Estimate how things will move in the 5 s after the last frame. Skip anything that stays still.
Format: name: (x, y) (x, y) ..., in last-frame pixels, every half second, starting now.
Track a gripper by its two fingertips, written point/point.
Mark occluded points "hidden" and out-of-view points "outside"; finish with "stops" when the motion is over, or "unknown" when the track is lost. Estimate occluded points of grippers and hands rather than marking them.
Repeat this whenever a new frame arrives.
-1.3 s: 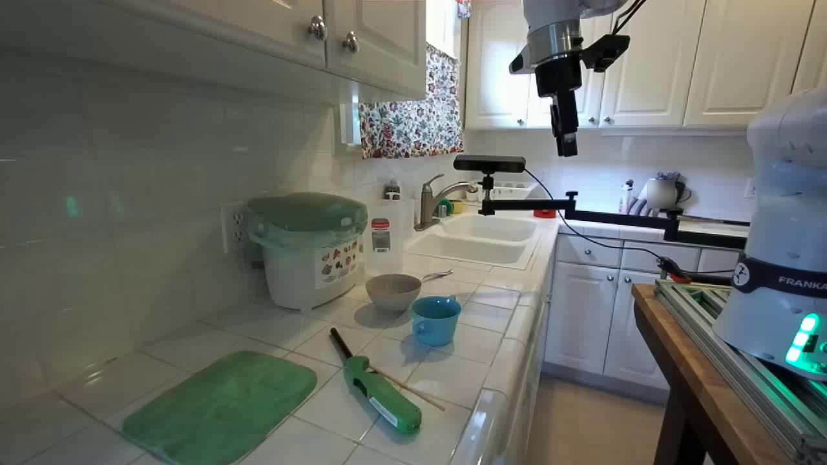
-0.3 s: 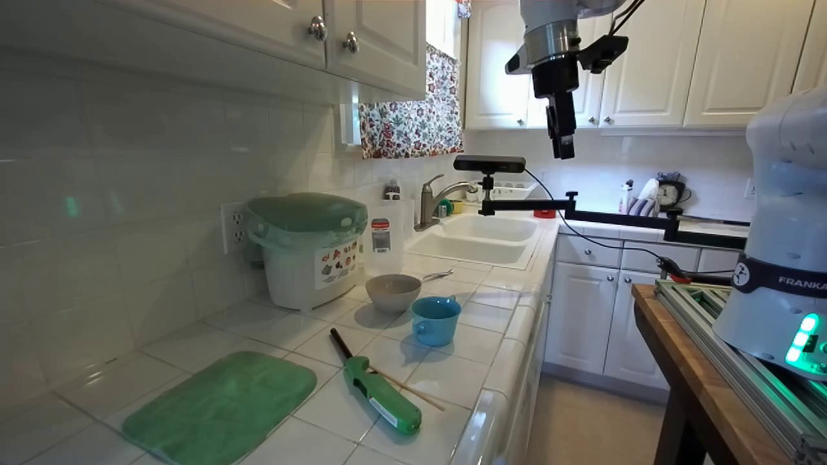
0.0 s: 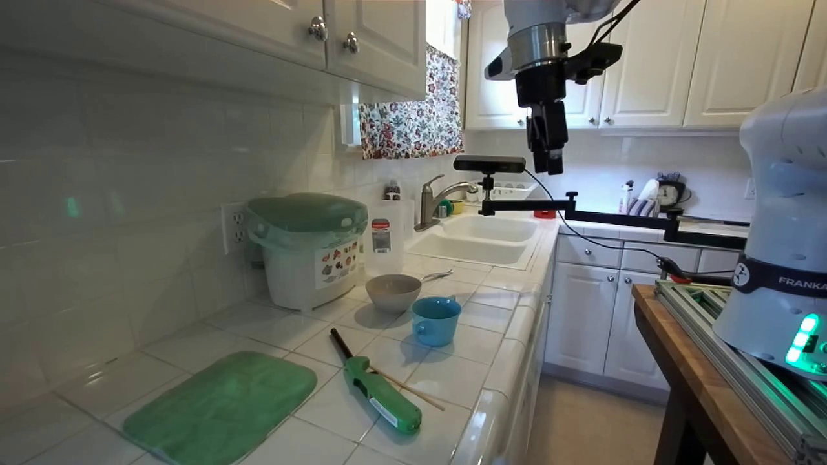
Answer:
gripper: (541, 172)/(554, 174) (504, 200)/(517, 207) (500, 198)/(513, 206) (460, 197)/(478, 214) (416, 194)/(434, 221) (408, 194)/(424, 224) (414, 203)/(429, 232) (419, 210)/(432, 239) (420, 222)/(434, 252) (409, 238)/(422, 266) (404, 232)/(414, 259)

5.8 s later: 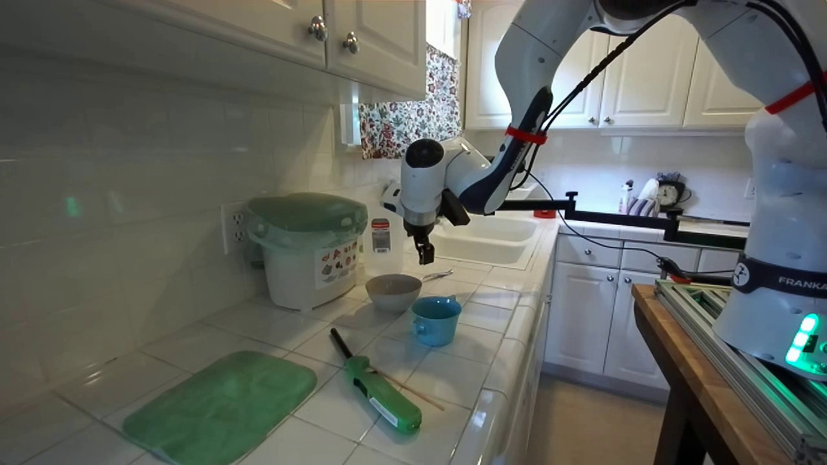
gripper: (410, 234)/(421, 260) (421, 240)/(434, 265) (423, 247)/(438, 271) (421, 254)/(436, 278) (417, 255)/(431, 280) (413, 251)/(427, 276) (415, 255)/(429, 279) (414, 259)/(425, 278) (417, 265)/(424, 276) (420, 267)/(425, 276) (422, 270)/(423, 271)

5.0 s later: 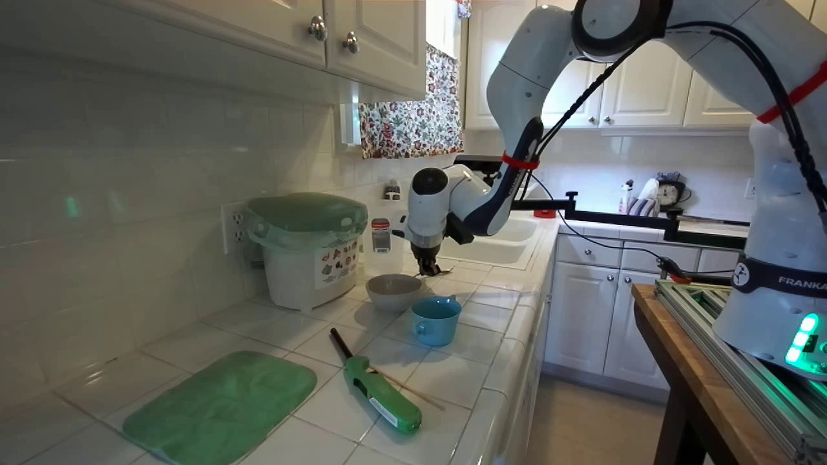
gripper: (422, 270)/(423, 271) (422, 270)/(422, 270) (436, 268)/(436, 268) (432, 270)/(433, 274) (417, 257)/(424, 276) (410, 258)/(418, 285) (399, 256)/(404, 283) stops

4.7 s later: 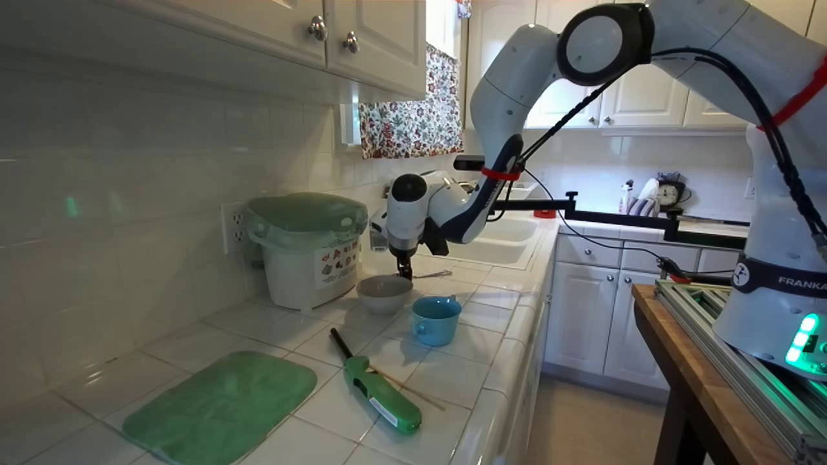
metal spoon: (420, 276) (420, 276) (420, 275) (418, 269) (417, 262) (421, 252) (432, 245) (428, 254) (422, 268) (407, 289) (375, 314)
gripper: (397, 252)/(402, 279) (398, 258)/(402, 279) (398, 262)/(401, 277) (400, 271)/(401, 274) (398, 271)/(399, 274) (403, 246)/(403, 250) (415, 245)/(416, 249) (407, 257)/(409, 261) (400, 272)/(403, 275) (384, 295)/(387, 299) (349, 321)/(353, 325)

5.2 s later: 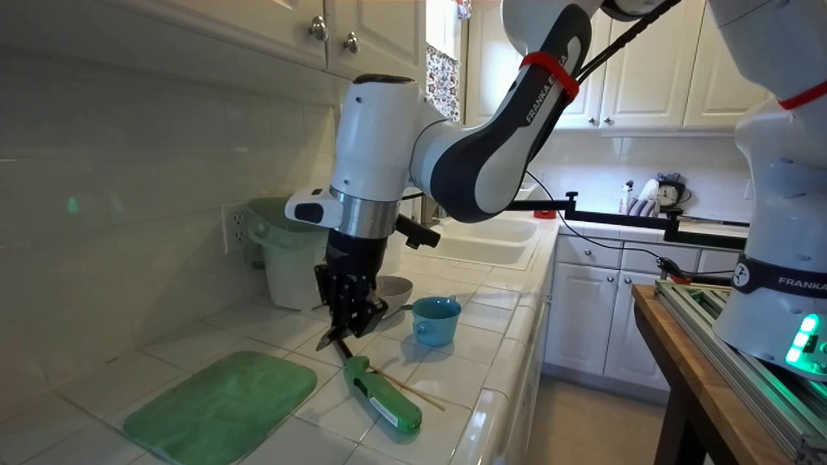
metal spoon: (362, 324) (336, 350) (309, 369) (300, 366) (302, 342) (322, 329) (345, 333) (352, 343) (357, 354) (354, 359) (350, 364)
gripper: (336, 335)/(341, 339) (312, 362)/(317, 366) (284, 382)/(288, 386) (270, 375)/(274, 380) (278, 357)/(282, 361) (309, 341)/(314, 343) (330, 359)/(336, 360) (340, 368)/(346, 368) (345, 377)/(351, 376) (327, 380)/(360, 375) (286, 350)/(335, 349)

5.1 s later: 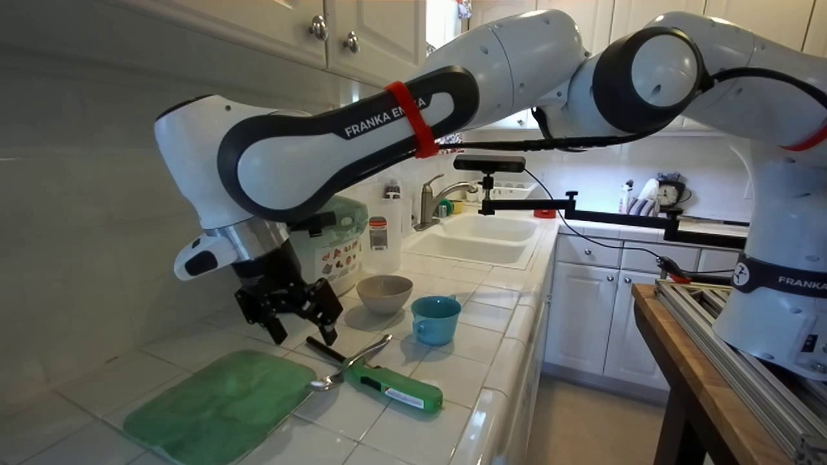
gripper: (284, 343)/(332, 343) (293, 313)/(326, 324) (295, 290)/(324, 305) (313, 276)/(339, 289) (314, 284)/(342, 295) (327, 268)/(355, 278) (353, 268)/(383, 274) (376, 253)/(405, 258) (401, 249)/(431, 251) (423, 234)/(455, 235) (450, 216)/(486, 212)

